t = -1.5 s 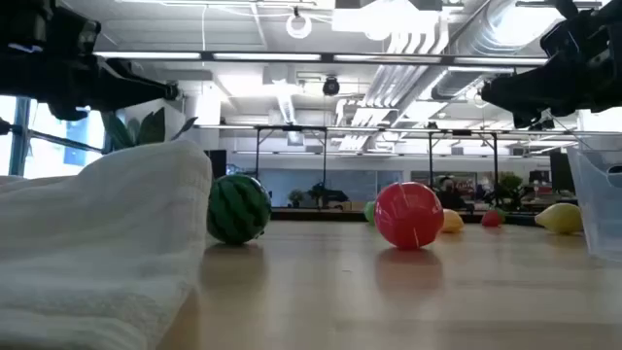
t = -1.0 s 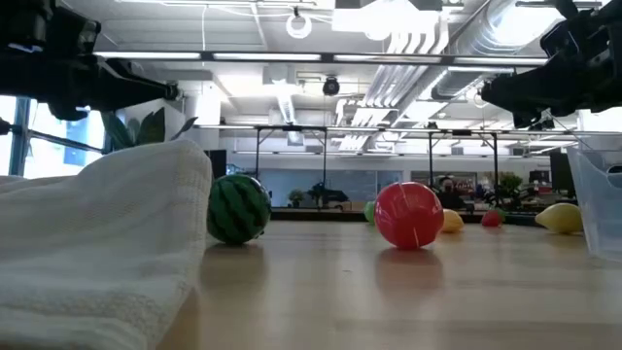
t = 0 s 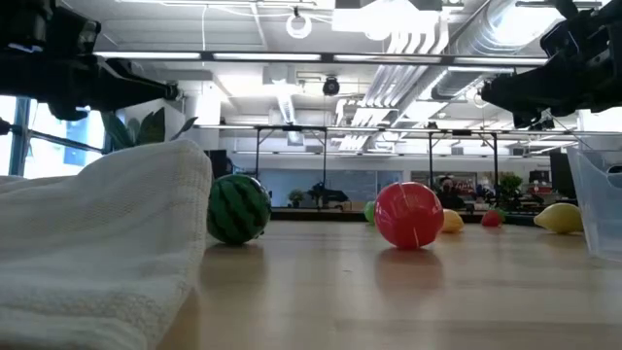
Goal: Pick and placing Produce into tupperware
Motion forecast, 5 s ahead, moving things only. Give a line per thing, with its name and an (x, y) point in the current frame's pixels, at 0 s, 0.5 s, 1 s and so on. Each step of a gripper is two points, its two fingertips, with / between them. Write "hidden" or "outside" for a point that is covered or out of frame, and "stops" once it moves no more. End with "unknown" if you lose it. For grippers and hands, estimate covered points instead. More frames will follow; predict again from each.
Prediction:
robot's left gripper: (170, 91)/(166, 94) (170, 91)/(166, 94) (170, 85)/(166, 86) outside outside outside outside outside (202, 37)/(193, 34) (208, 57)/(199, 55) (208, 57)/(200, 55)
robot's right gripper: (489, 91)/(481, 97) (489, 91)/(481, 97) (484, 93)/(478, 97) (484, 85)/(478, 93) (495, 14)/(486, 31) outside outside outside (541, 63)/(535, 77) outside/(619, 66) outside

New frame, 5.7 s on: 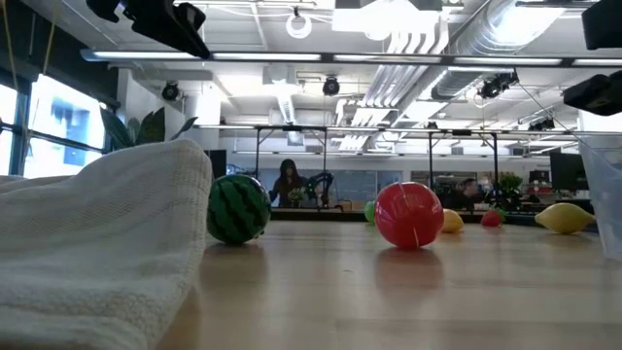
clear plastic container: (611, 200) (604, 204) (573, 209) (525, 206) (383, 169) (327, 191) (318, 199) (311, 199) (305, 199) (294, 198) (294, 198)
red apple: (409, 215) (409, 215) (409, 215) (409, 215) (391, 216) (364, 218) (359, 219) stops
small striped watermelon: (237, 209) (237, 209) (237, 209) (237, 209) (234, 209) (210, 209) (200, 209) (195, 209) (190, 209) stops
robot's right gripper: outside outside (552, 203)/(535, 200) (437, 183)/(431, 182) (368, 190)/(365, 189) (340, 176)/(338, 175) (378, 134)/(373, 136) (464, 115)/(446, 125) (396, 197)/(388, 200) (362, 190)/(361, 192) (322, 109)/(320, 116)

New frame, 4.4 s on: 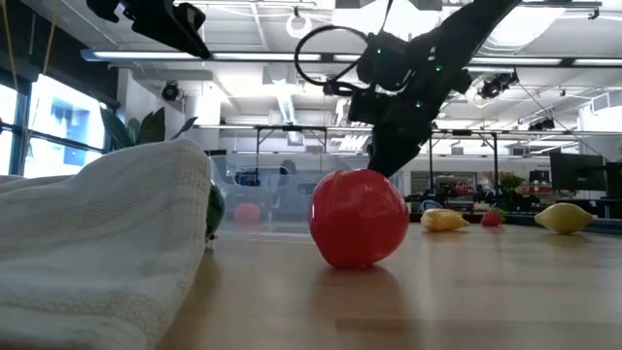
clear plastic container: (294, 198) (294, 198) (300, 193) (321, 182) (331, 196) (331, 196) (332, 196) (335, 196) stops
robot's right gripper: (361, 192)/(360, 193) (327, 111)/(325, 118) (329, 161)/(324, 166) (362, 179)/(354, 183) (349, 165)/(343, 168) (327, 159)/(326, 161) (331, 154)/(328, 158) (335, 183)/(334, 184) (339, 186)/(339, 187) (338, 185)/(338, 186) (325, 108)/(324, 112)

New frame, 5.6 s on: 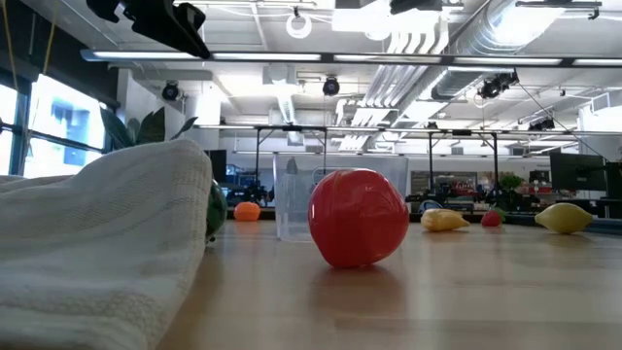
robot's right gripper: (391, 8)/(390, 13) (458, 15)/(455, 22) (494, 85)/(493, 88) (541, 153)/(544, 155) (548, 177)/(553, 179) (550, 183)/(559, 184) (558, 196)/(566, 197) (558, 202)/(574, 203) (553, 207)/(571, 207) (554, 222)/(573, 220) (552, 229)/(570, 226)

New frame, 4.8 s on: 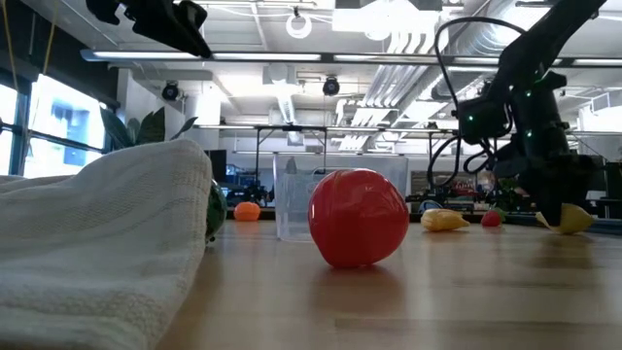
yellow lemon: (565, 218) (563, 218) (563, 218) (558, 218) (483, 145) (417, 47) (351, 11) (333, 135) hidden hidden hidden
robot's right gripper: (555, 227)/(573, 225) (552, 229)/(570, 226) (552, 229)/(570, 226) (548, 226)/(564, 225) (483, 171)/(497, 178) (394, 13)/(400, 33) (340, 3)/(343, 23) (327, 135)/(330, 144) (331, 207)/(334, 208) (332, 208)/(333, 208) (336, 219)/(335, 219)

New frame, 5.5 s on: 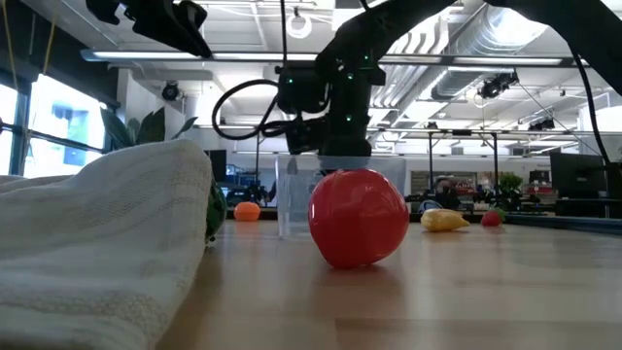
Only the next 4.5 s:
robot's right gripper: (336, 221)/(335, 220) (339, 224)/(338, 222) (341, 212)/(340, 212) (342, 170)/(343, 173) (380, 99)/(375, 107) (435, 116)/(426, 118) (442, 139)/(428, 144) (449, 197)/(434, 195) (444, 204)/(425, 200) (447, 225)/(427, 221)

